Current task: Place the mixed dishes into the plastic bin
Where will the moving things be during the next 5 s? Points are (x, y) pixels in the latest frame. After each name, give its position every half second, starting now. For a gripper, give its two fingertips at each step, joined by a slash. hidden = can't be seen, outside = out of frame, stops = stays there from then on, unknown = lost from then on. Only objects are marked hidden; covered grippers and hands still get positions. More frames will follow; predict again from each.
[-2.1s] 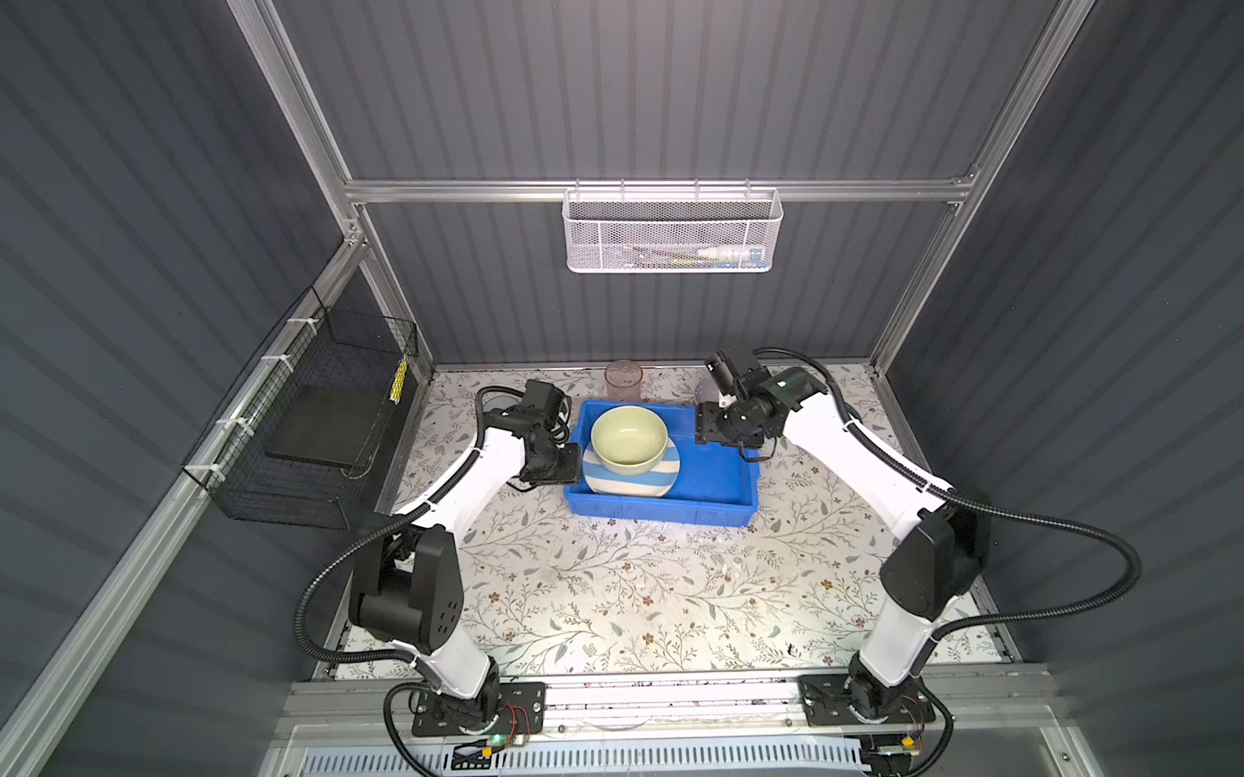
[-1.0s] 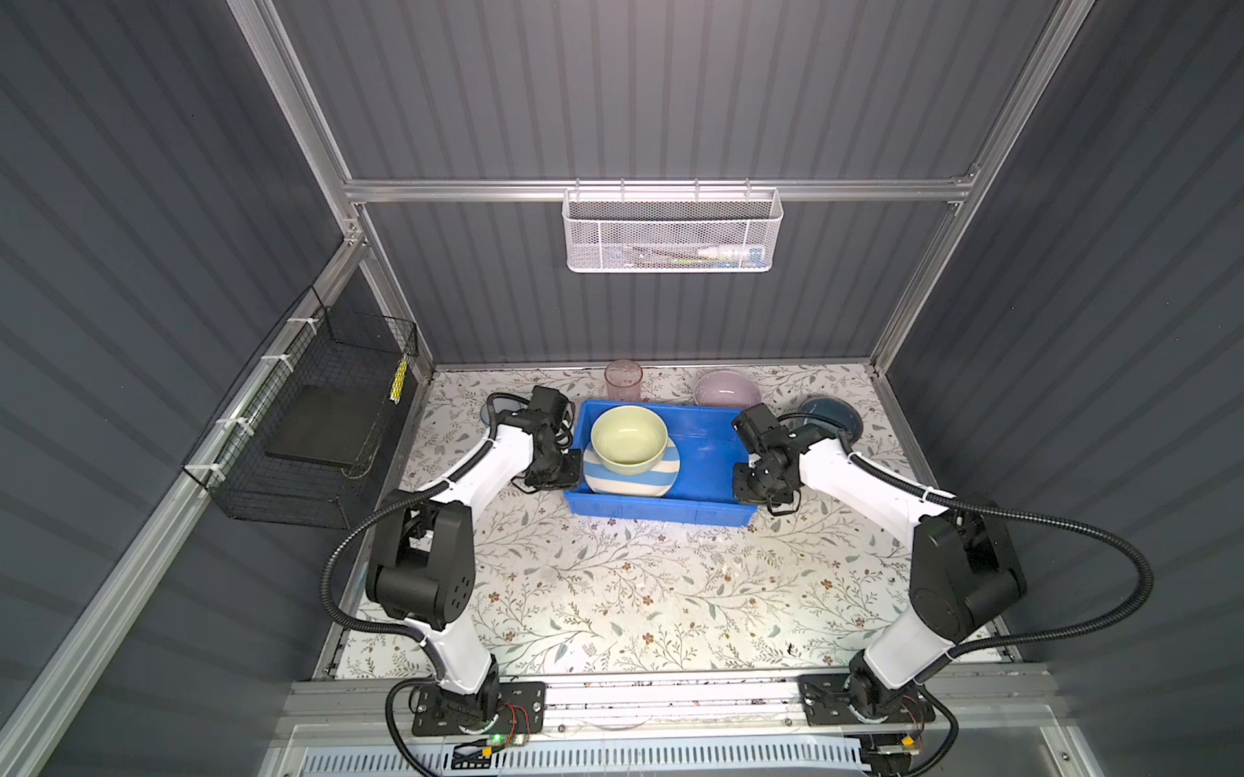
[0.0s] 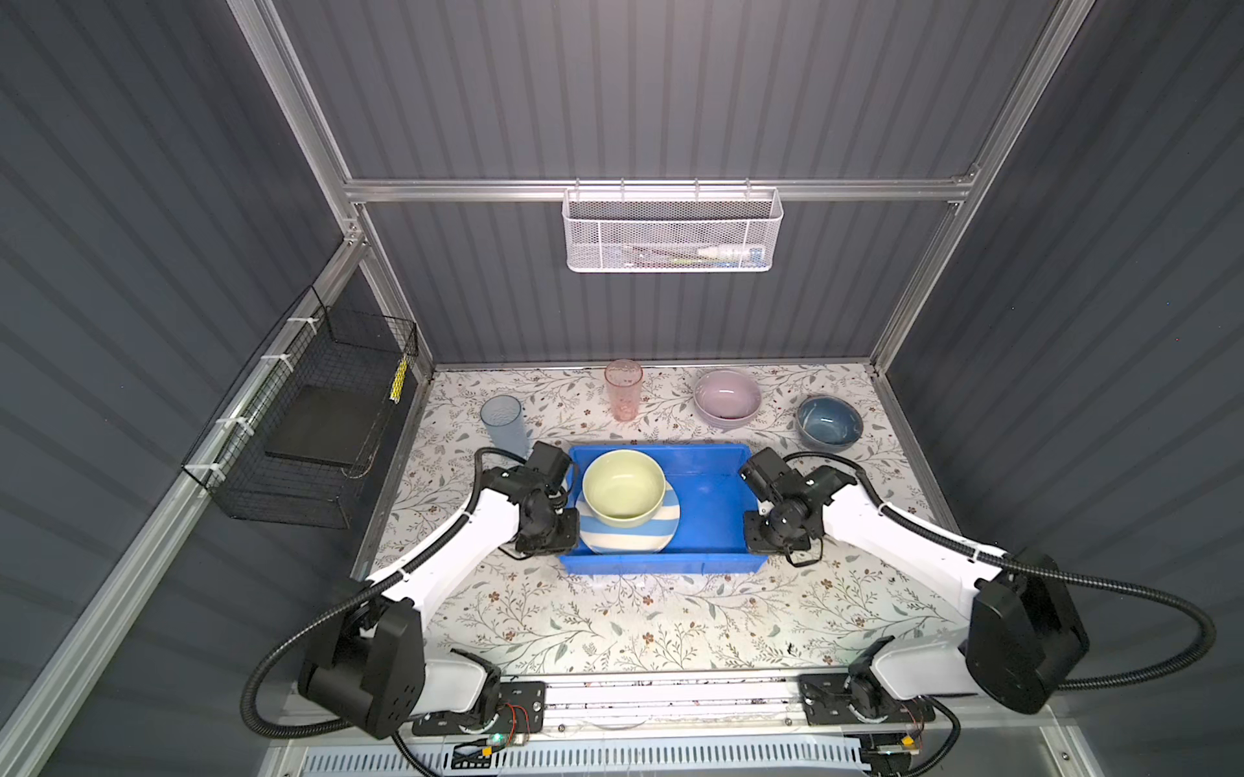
blue plastic bin: (663, 507) (663, 531) stops
blue and white striped plate: (628, 513) (626, 539) stops
light green bowl: (624, 488) (621, 512) stops
pink bowl: (727, 398) (727, 398) (727, 398) (727, 398) (727, 398) (727, 398) (727, 398) (727, 398) (725, 404) (725, 400) (706, 385)
robot's left gripper: (567, 544)/(572, 543) (564, 576)/(569, 575) (555, 588)/(572, 583) (528, 506)/(576, 500) (497, 453)/(548, 452) (500, 438)/(550, 437) (490, 437)/(542, 436) (485, 439)/(537, 438) (485, 440)/(536, 438) (496, 446)/(546, 446) (528, 452)/(575, 462)
robot's right gripper: (756, 547)/(762, 547) (761, 574)/(768, 574) (762, 581)/(780, 582) (765, 496)/(807, 499) (761, 416)/(788, 425) (741, 397)/(761, 406) (745, 407)/(759, 413) (748, 410)/(756, 414) (749, 419)/(751, 420) (750, 414)/(753, 415) (732, 394)/(735, 395)

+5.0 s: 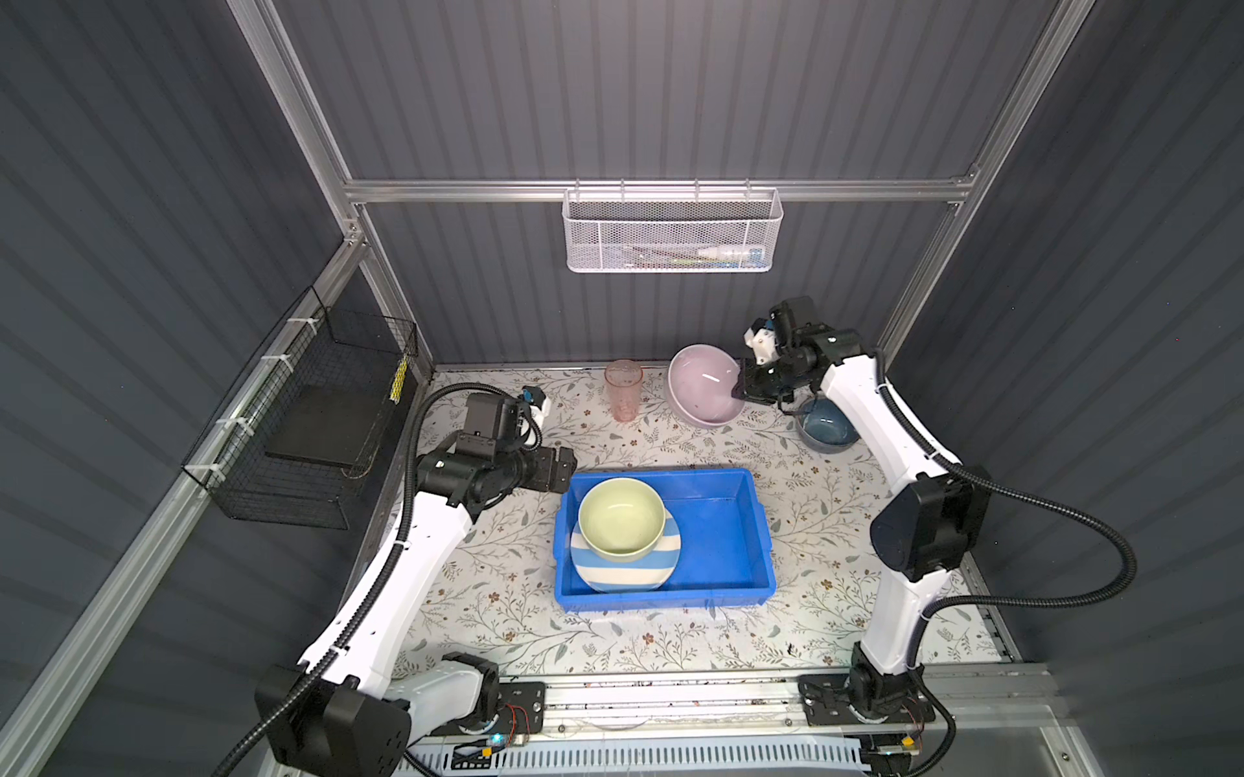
pink bowl: (706, 385) (649, 439) (632, 477) (622, 502) stops
robot's left gripper: (528, 452)/(575, 462) (544, 460)/(587, 487) (541, 481)/(583, 513) (534, 492)/(577, 524) (533, 493)/(576, 525) (532, 494)/(576, 525) (531, 493)/(575, 524) (534, 491)/(577, 522) (550, 480)/(589, 513) stops
robot's right gripper: (731, 394)/(735, 395) (676, 437)/(680, 436) (657, 475)/(660, 474) (654, 492)/(657, 490) (656, 497)/(659, 496) (654, 499)/(657, 498) (645, 501)/(662, 495) (655, 476)/(691, 470) (759, 448)/(797, 461) (839, 446)/(867, 466) (845, 435)/(860, 448)

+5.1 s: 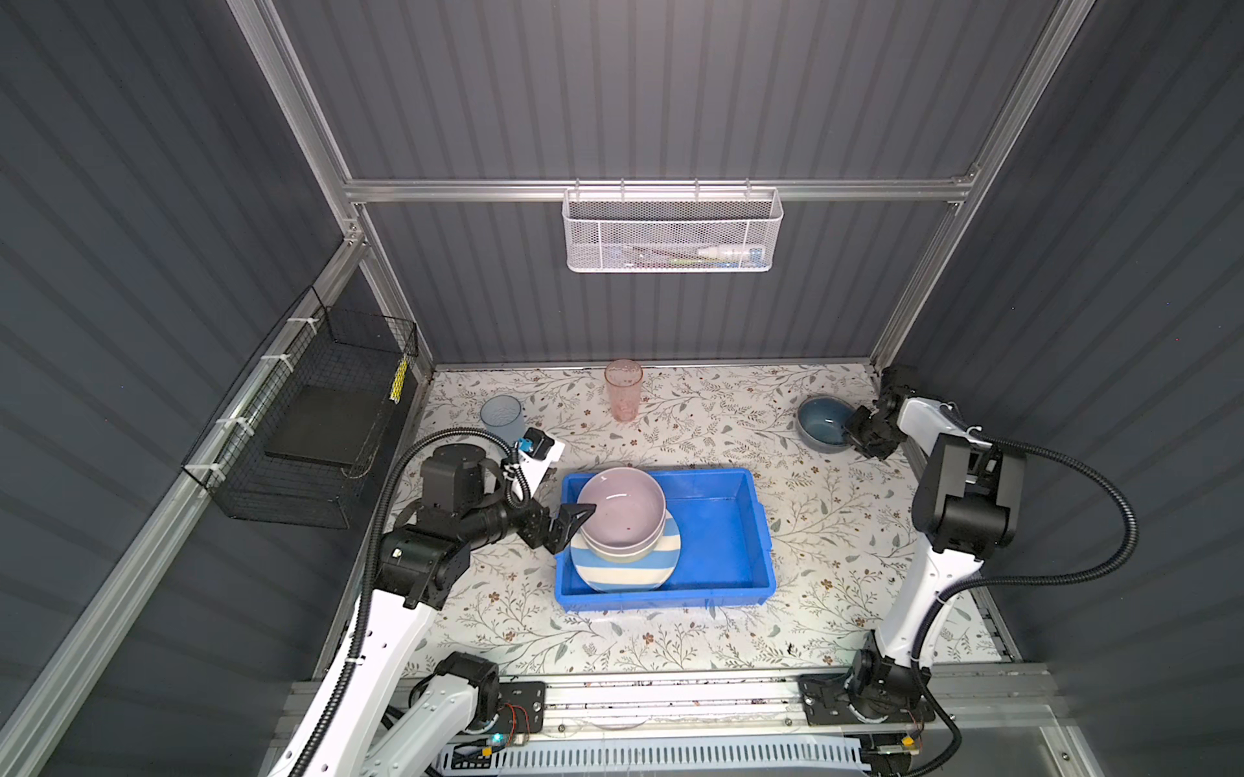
dark blue bowl: (828, 423) (826, 423) (819, 411) (779, 402) (721, 410) (661, 441) (624, 472) (617, 492) (620, 505) stops
robot's left gripper: (554, 472)/(593, 507) (554, 472)/(592, 507) (553, 473)/(592, 509) (549, 481)/(588, 517) (541, 488)/(581, 522) (535, 493)/(577, 525) (528, 495)/(572, 527) stops
robot's right gripper: (844, 440)/(854, 449) (843, 446)/(846, 448) (846, 426)/(849, 428) (804, 413)/(808, 414) (750, 414)/(754, 415) (687, 439)/(691, 438) (651, 464)/(655, 462) (643, 483)/(647, 481) (648, 495)/(652, 494) stops

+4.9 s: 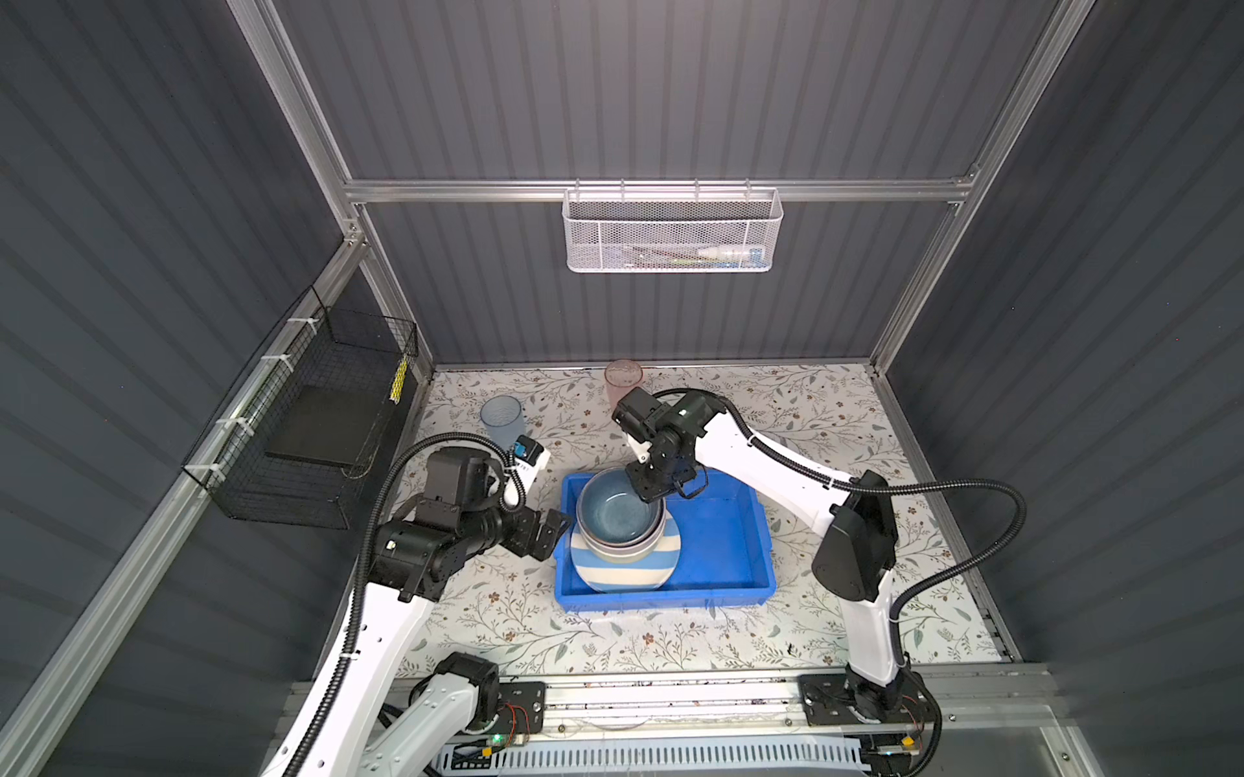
translucent blue cup: (505, 427) (505, 427) (505, 427) hidden (505, 427) (505, 427) (505, 427) (507, 427) (509, 427) (513, 420) (558, 392)
robot's left gripper: (524, 492)/(569, 517) (524, 491)/(570, 515) (523, 480)/(571, 501) (500, 448)/(553, 456) (459, 420)/(508, 420) (458, 404)/(490, 402) (469, 410)/(491, 408) (480, 411)/(488, 410) (488, 412)/(490, 412) (489, 408)/(490, 408) (528, 383)/(530, 383)
robot's right gripper: (645, 496)/(652, 493) (638, 497)/(653, 490) (635, 492)/(657, 483) (645, 489)/(684, 475) (676, 480)/(721, 468) (690, 478)/(729, 472) (694, 478)/(728, 474) (697, 476)/(729, 472) (699, 473)/(731, 470) (698, 474)/(729, 471) (690, 447)/(716, 445)

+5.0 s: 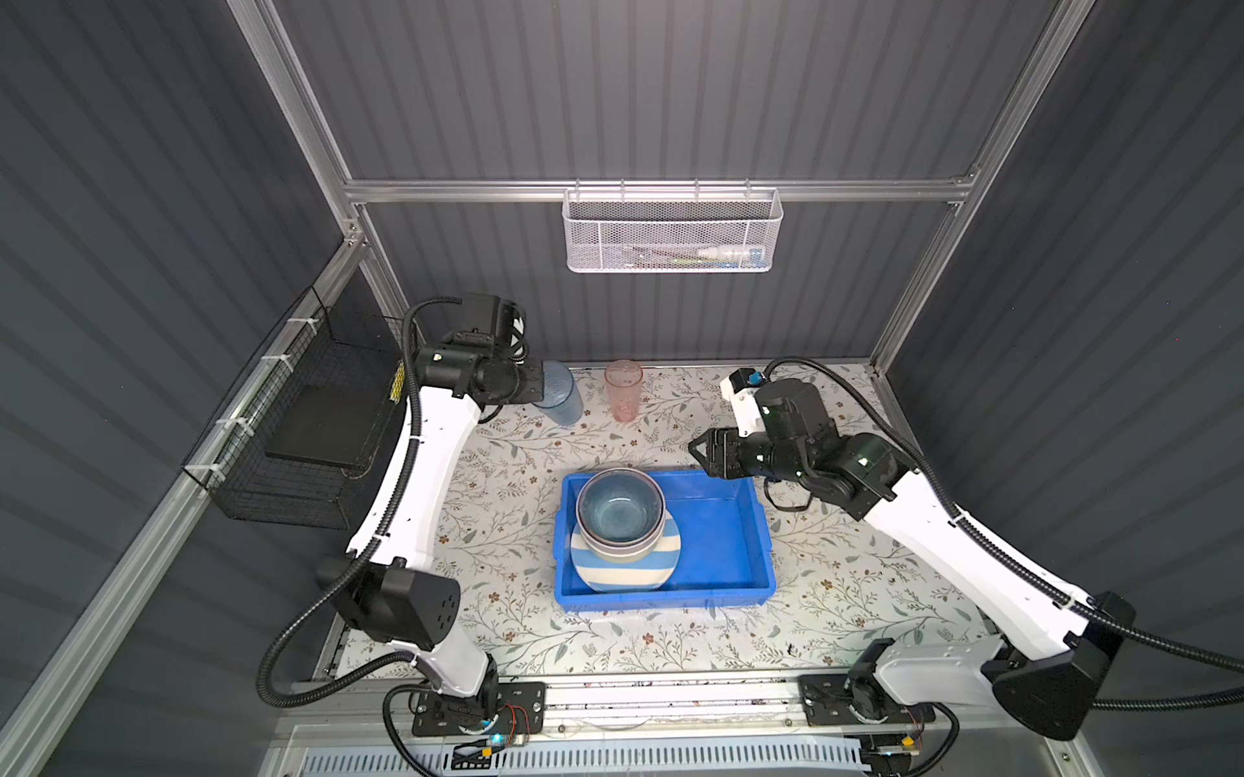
translucent blue cup: (558, 392) (644, 411) (677, 429) (685, 431) (692, 434) (697, 440) (703, 454) (713, 472) (723, 490) stops
robot's left gripper: (528, 383)/(530, 383) (614, 399)/(616, 399) (659, 415)/(661, 416) (668, 414)/(669, 415) (670, 423)/(672, 424) (683, 424)/(690, 427) (674, 430)/(696, 437) (613, 427)/(646, 430) (589, 439)/(627, 441) (574, 445)/(612, 445) (570, 444)/(609, 443)
robot's right gripper: (690, 447)/(716, 445) (683, 419)/(706, 417) (689, 421)/(711, 419) (705, 424)/(715, 424) (710, 431)/(714, 431) (726, 440)/(729, 440) (731, 448)/(734, 448) (746, 477)/(748, 477) stops

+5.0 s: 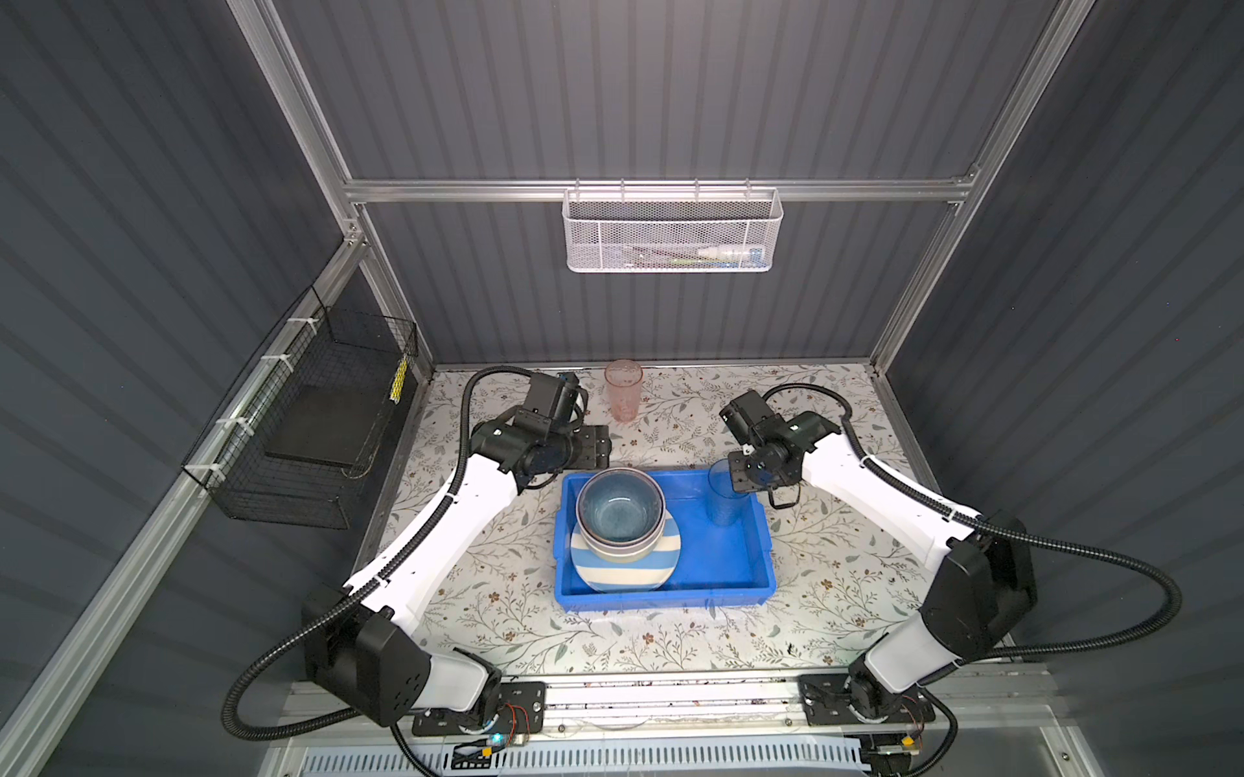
robot's left gripper: (570, 444)/(609, 443) (564, 421)/(601, 418) (575, 372)/(597, 369) (594, 375)/(612, 373) (599, 380)/(610, 379) (599, 400)/(601, 400) (590, 387)/(592, 387) (594, 383)/(596, 383) (614, 402)/(616, 402) stops
robot's right gripper: (750, 478)/(753, 477) (743, 471)/(767, 470) (743, 465)/(793, 463) (750, 467)/(801, 467) (753, 472)/(804, 473) (749, 474)/(799, 475) (731, 468)/(773, 468) (682, 420)/(719, 417) (652, 397)/(677, 395) (642, 403)/(661, 400) (648, 406)/(657, 404)

